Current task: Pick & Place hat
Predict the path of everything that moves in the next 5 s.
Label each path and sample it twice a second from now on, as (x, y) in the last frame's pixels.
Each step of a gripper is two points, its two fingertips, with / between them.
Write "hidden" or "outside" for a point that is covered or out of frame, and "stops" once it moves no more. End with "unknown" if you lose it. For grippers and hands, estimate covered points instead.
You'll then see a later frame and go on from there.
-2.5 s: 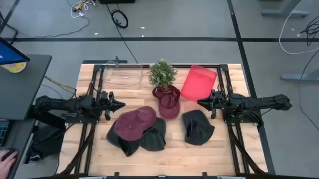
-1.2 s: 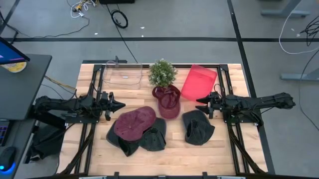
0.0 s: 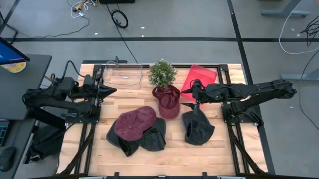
maroon cap: (167, 101) (167, 101) (167, 102) (167, 102) (167, 101) (167, 101) (167, 100) (167, 99) (167, 98) (171, 90) (168, 84)
robot's left gripper: (118, 90)/(118, 91) (124, 89)/(124, 89) (130, 100)/(130, 101) (131, 106)/(131, 107) (131, 106)/(131, 106) (131, 106)/(131, 106) (131, 106)/(131, 106) (131, 104)/(131, 104) (130, 102)/(130, 103) (131, 93)/(131, 94) (137, 102)/(136, 102)
robot's right gripper: (181, 104)/(182, 94) (186, 105)/(185, 94) (182, 115)/(182, 105) (177, 117)/(175, 108) (177, 119)/(174, 111) (175, 115)/(172, 108) (174, 111)/(173, 109) (172, 111)/(172, 111) (172, 108)/(172, 108) (183, 94)/(183, 94) (181, 88)/(181, 88)

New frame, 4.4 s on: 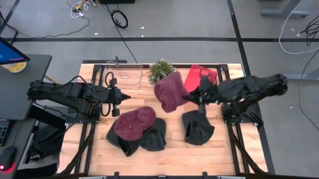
maroon cap: (171, 91) (169, 85) (168, 84) (164, 86) (160, 88) (158, 89) (155, 89) (154, 89) (151, 91) (147, 95) (127, 95)
robot's left gripper: (131, 96)/(131, 96) (135, 101)/(135, 101) (142, 97)/(142, 99) (146, 95)/(146, 101) (147, 93)/(148, 98) (147, 94)/(148, 98) (148, 92)/(149, 97) (146, 100)/(146, 100) (137, 103)/(137, 103) (127, 107)/(127, 107) (117, 87)/(117, 87)
robot's right gripper: (182, 97)/(182, 96) (181, 88)/(181, 88) (181, 88)/(181, 88) (178, 89)/(178, 89) (172, 93)/(172, 93) (172, 92)/(172, 92) (166, 97)/(166, 97) (166, 92)/(166, 92) (166, 93)/(166, 93) (165, 97)/(165, 97) (166, 102)/(165, 96)

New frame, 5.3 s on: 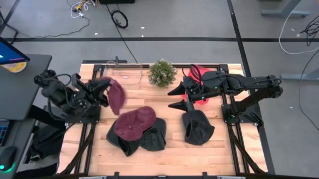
maroon cap: (113, 94) (117, 83) (121, 72) (125, 60) (117, 61) (120, 64) (122, 70) (126, 71) stops
robot's left gripper: (112, 80)/(112, 80) (109, 65)/(109, 65) (110, 50)/(110, 50) (117, 48)/(117, 48) (110, 51)/(110, 51) (114, 54)/(114, 54) (122, 60)/(122, 60) (128, 61)/(128, 61) (126, 58)/(126, 58) (123, 59)/(123, 59) (122, 59)/(122, 59)

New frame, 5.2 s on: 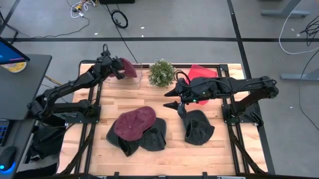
maroon cap: (124, 69) (123, 73) (123, 76) stops
robot's left gripper: (121, 59)/(121, 59) (123, 65)/(123, 65) (123, 72)/(123, 72) (125, 75)/(125, 76) (123, 75)/(124, 77) (121, 80)/(121, 81) (119, 79)/(121, 82) (119, 74)/(123, 81) (124, 83)/(127, 88) (122, 104)/(123, 110) (126, 112)/(124, 120)
robot's right gripper: (164, 106)/(165, 96) (163, 106)/(164, 97) (163, 106)/(164, 97) (162, 106)/(164, 97) (163, 106)/(164, 97) (162, 106)/(163, 97) (162, 106)/(163, 96) (162, 106)/(163, 96) (165, 107)/(166, 98) (168, 117)/(169, 108) (164, 121)/(164, 113)

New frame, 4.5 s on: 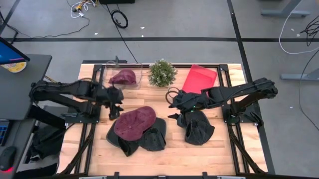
maroon cap: (135, 123) (135, 123) (135, 123) (136, 123) (136, 121) (137, 119) (141, 115) (145, 111) (148, 107) (147, 103) (148, 100)
robot's left gripper: (122, 104)/(123, 110) (126, 112)/(124, 120) (133, 115)/(129, 123) (134, 114)/(129, 120) (132, 115)/(132, 115) (136, 114)/(136, 114) (140, 105)/(140, 105) (141, 99)/(141, 99) (144, 95)/(144, 95) (146, 95)/(146, 95) (146, 96)/(146, 96)
robot's right gripper: (168, 117)/(169, 108) (164, 121)/(164, 113) (162, 118)/(162, 109) (161, 117)/(162, 109) (161, 117)/(161, 109) (161, 117)/(162, 108) (162, 117)/(162, 108) (161, 110)/(161, 101) (158, 111)/(159, 100) (152, 108)/(154, 94) (153, 99)/(154, 95)

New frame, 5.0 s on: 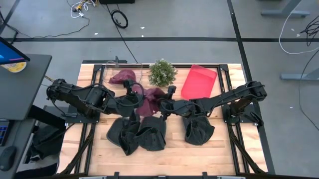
maroon cap: (148, 100) (153, 101) (164, 101) (163, 103) (160, 102) (156, 99) (149, 97) (131, 82) (125, 71) (126, 62) (127, 63)
robot's left gripper: (146, 96)/(146, 96) (140, 95)/(140, 97) (142, 100)/(142, 103) (153, 97)/(154, 106) (161, 87)/(165, 103) (157, 85)/(158, 91) (147, 87)/(147, 87) (126, 70)/(126, 70) (121, 59)/(121, 59) (122, 53)/(122, 53) (125, 54)/(125, 54)
robot's right gripper: (153, 99)/(154, 95) (158, 98)/(158, 98) (163, 94)/(163, 94) (163, 92)/(163, 92) (163, 90)/(163, 90) (162, 92)/(162, 92) (162, 101)/(166, 92) (163, 106)/(168, 95) stops

